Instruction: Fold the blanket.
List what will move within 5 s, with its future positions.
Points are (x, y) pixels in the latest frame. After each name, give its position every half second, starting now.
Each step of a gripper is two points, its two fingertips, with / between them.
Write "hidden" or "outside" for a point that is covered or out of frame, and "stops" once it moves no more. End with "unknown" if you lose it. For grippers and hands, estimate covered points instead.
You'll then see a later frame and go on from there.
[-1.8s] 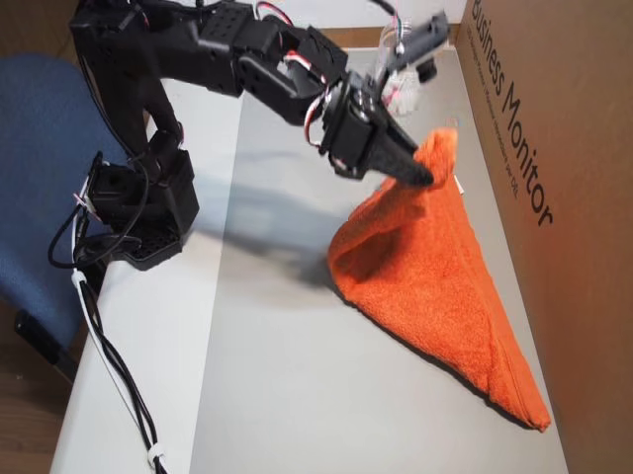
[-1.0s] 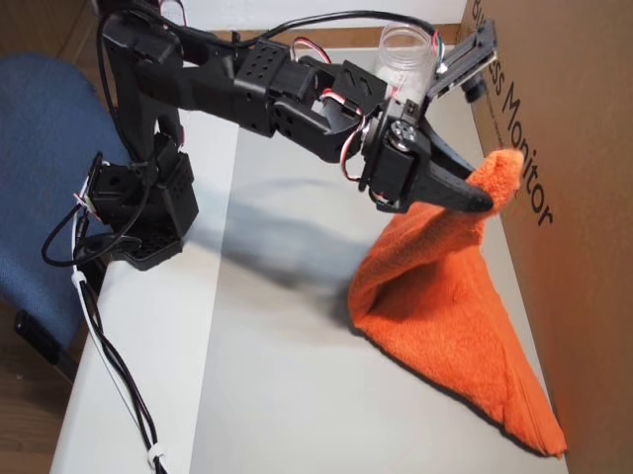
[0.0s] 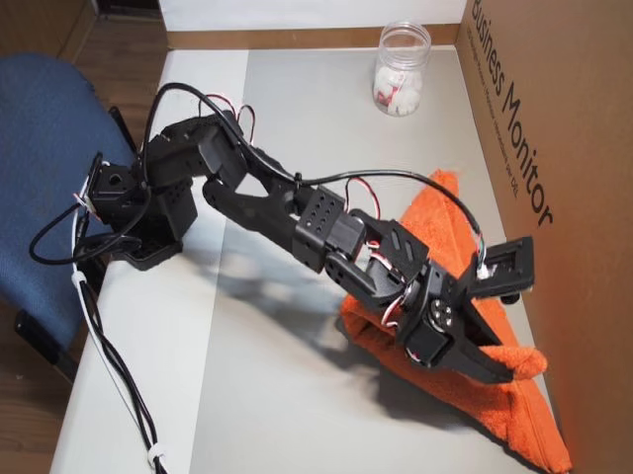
orange towel: (454, 326) (454, 325) (453, 325) (453, 325) (453, 325) (453, 325) (453, 325) (453, 326) (459, 333) (469, 346) (472, 355)
black robot gripper: (511, 376)/(505, 355) (507, 397)/(503, 371) (503, 418)/(501, 387) (486, 418)/(491, 382) (435, 395)/(450, 361) (394, 373)/(414, 346) (396, 360)/(412, 338) (397, 347)/(410, 331) (417, 338)/(426, 324) (449, 332)/(455, 316) (469, 348)/(473, 332)

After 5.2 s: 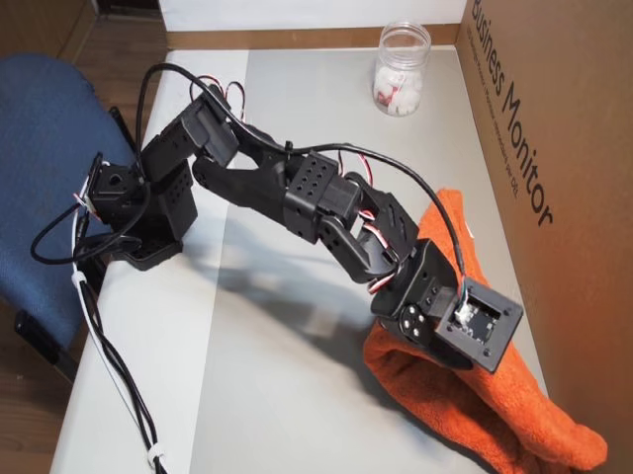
orange towel: (470, 356) (466, 356) (464, 355) (464, 355) (464, 355) (464, 355) (464, 355) (464, 355) (462, 354) (459, 353) (456, 353)
black robot gripper: (470, 367)/(475, 352) (472, 407)/(476, 388) (472, 437)/(480, 400) (478, 450)/(481, 405) (478, 429)/(480, 390) (474, 386)/(476, 361) (470, 342)/(472, 332) (474, 341)/(476, 333) (465, 334)/(468, 326) (445, 322)/(448, 313) (430, 311)/(434, 302)

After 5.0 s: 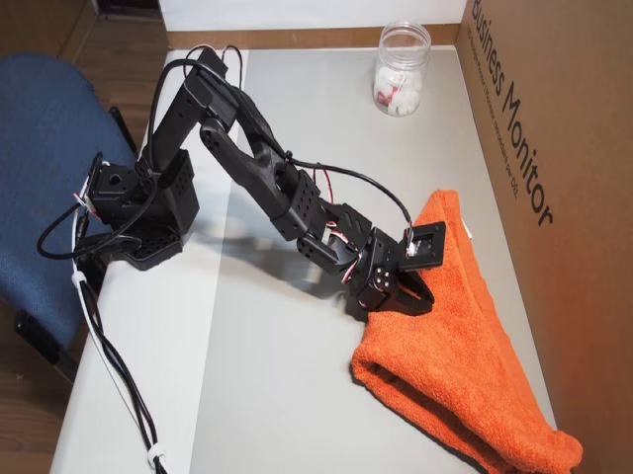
black robot gripper: (429, 310)/(433, 301) (411, 303)/(416, 294) (386, 293)/(391, 285) (360, 283)/(365, 275) (346, 266)/(351, 260) (324, 248)/(329, 242) (309, 223)/(313, 217) (291, 198)/(295, 191) (280, 205)/(283, 198) (273, 213)/(276, 206) (260, 220)/(264, 213)

